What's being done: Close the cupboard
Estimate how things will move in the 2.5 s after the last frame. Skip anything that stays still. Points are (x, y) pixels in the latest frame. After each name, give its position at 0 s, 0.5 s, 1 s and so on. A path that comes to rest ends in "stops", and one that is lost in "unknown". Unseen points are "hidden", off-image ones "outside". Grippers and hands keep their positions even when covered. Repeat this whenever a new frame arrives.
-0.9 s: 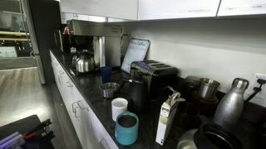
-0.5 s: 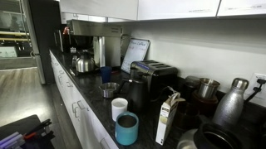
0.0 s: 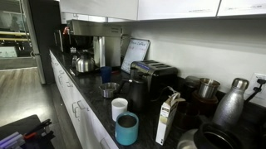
white cupboard door: (101, 8) (101, 8) (103, 8) (105, 9) (106, 9) (107, 9)

